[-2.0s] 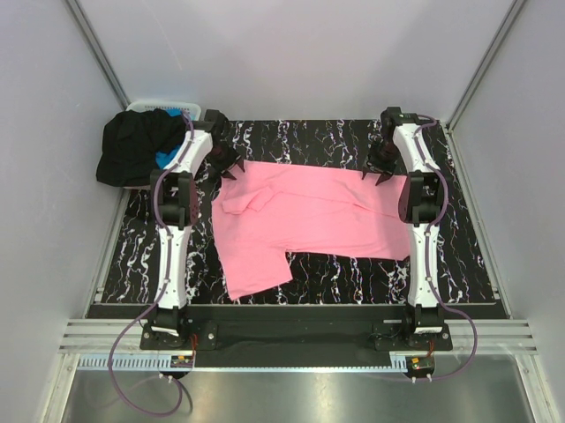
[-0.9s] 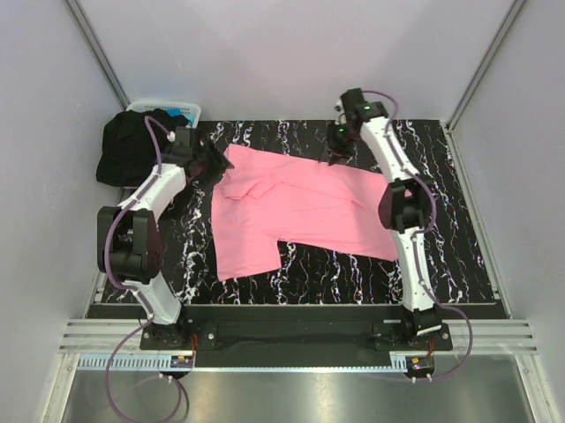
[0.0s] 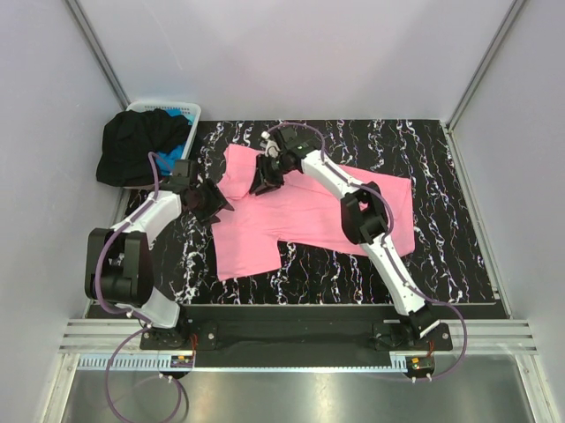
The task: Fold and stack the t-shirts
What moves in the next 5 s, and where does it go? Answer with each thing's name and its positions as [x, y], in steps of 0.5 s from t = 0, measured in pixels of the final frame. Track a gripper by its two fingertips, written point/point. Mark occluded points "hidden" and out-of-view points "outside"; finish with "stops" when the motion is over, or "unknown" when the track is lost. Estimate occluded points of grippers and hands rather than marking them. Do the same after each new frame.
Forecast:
robot's left gripper: [219, 219]/[232, 208] [217, 223]/[229, 213] [217, 224]/[229, 214] [218, 226]/[229, 216] stops

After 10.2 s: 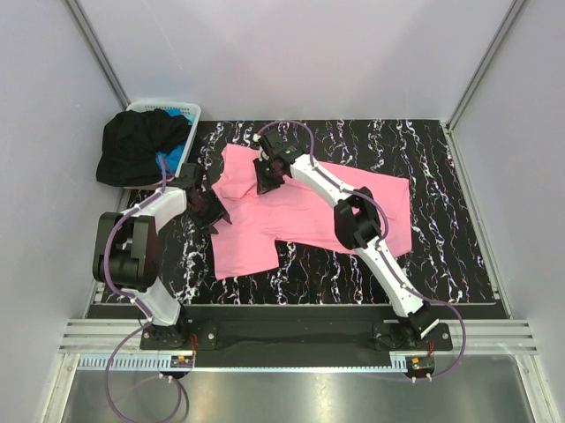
robot's left gripper: [217, 231]/[230, 222] [217, 231]/[230, 222] [217, 231]/[230, 222] [221, 222]/[234, 211] [257, 193]/[268, 185] [252, 200]/[262, 194] [250, 195]/[261, 189] [254, 193]/[256, 192] [251, 198]/[257, 194] [254, 196]/[254, 196] [255, 195]/[255, 195]
robot's right gripper: [259, 193]/[262, 193] [258, 193]/[258, 193] [265, 191]/[265, 191] [268, 190]/[271, 190] [315, 187]/[318, 187] [324, 175]/[327, 175] [324, 177]/[327, 177] stops

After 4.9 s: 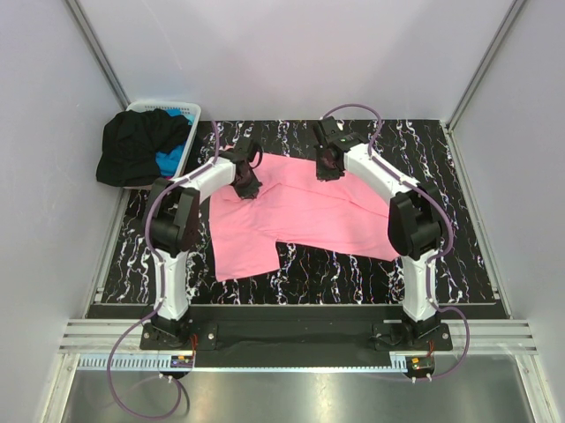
robot's left gripper: [254, 197]/[254, 197] [257, 196]/[257, 196] [253, 196]/[254, 195] [254, 196]/[254, 196] [260, 201]/[260, 201] [252, 211]/[269, 205] [248, 206]/[267, 200] [244, 192]/[258, 184] [247, 198]/[261, 190] [235, 195]/[248, 188] [234, 192]/[248, 184]
robot's right gripper: [323, 179]/[326, 179] [322, 180]/[325, 180] [322, 181]/[325, 181] [322, 181]/[325, 181] [322, 181]/[325, 181] [322, 181]/[325, 181] [343, 176]/[348, 177] [356, 185]/[360, 187] [355, 199]/[359, 201] [354, 195]/[357, 196] [355, 192]/[360, 194]

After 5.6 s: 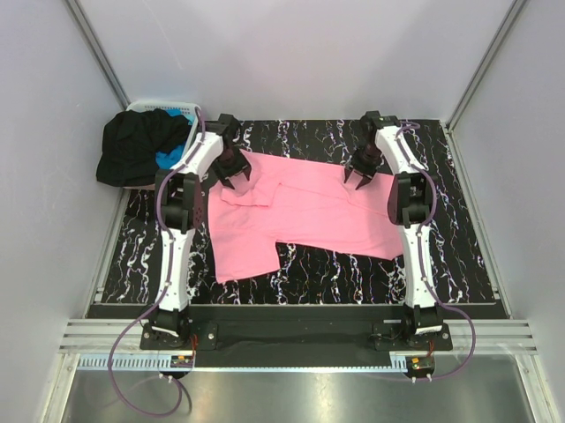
pink t-shirt: [299, 211] [300, 205] [302, 198] stops
robot's left gripper: [233, 188]/[246, 179] [233, 181]/[246, 172] [236, 172]/[250, 160] [229, 160]/[247, 147] [239, 181]/[256, 170] [242, 186]/[259, 175] [242, 188]/[259, 177] [242, 187]/[259, 176] [242, 188]/[259, 176] [242, 188]/[259, 177] [226, 204]/[245, 192]
robot's right gripper: [347, 183]/[357, 188] [355, 174]/[364, 181] [354, 161]/[363, 167] [381, 148]/[392, 155] [378, 199]/[387, 206] [392, 199]/[400, 205] [391, 204]/[398, 209] [392, 210]/[392, 210] [400, 204]/[400, 204] [399, 209]/[402, 212] [407, 196]/[411, 199]

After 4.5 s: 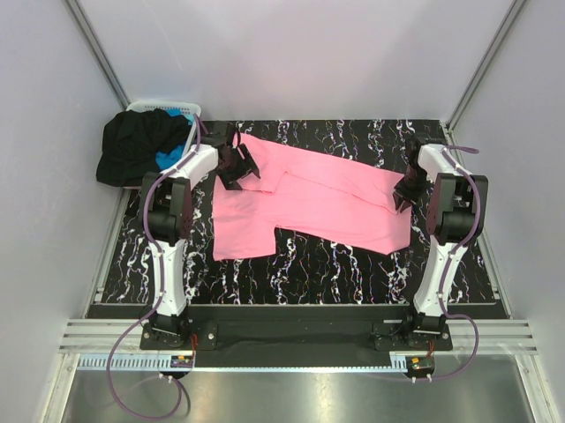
robot's left gripper: [242, 188]/[259, 177] [228, 203]/[247, 191] [206, 243]/[226, 230] [211, 262]/[225, 252] [210, 264]/[224, 255] [221, 249]/[223, 248] [224, 241]/[224, 241] [226, 224]/[226, 224] [229, 209]/[229, 209] [231, 204]/[231, 204] [233, 200]/[233, 200]
robot's right gripper: [399, 209]/[402, 211] [407, 195]/[411, 199] [396, 229]/[400, 233] [393, 239]/[396, 242] [393, 238]/[397, 241] [393, 235]/[397, 239] [393, 233]/[397, 236] [395, 234]/[400, 238] [397, 245]/[406, 252] [385, 245]/[395, 255] [388, 242]/[388, 242]

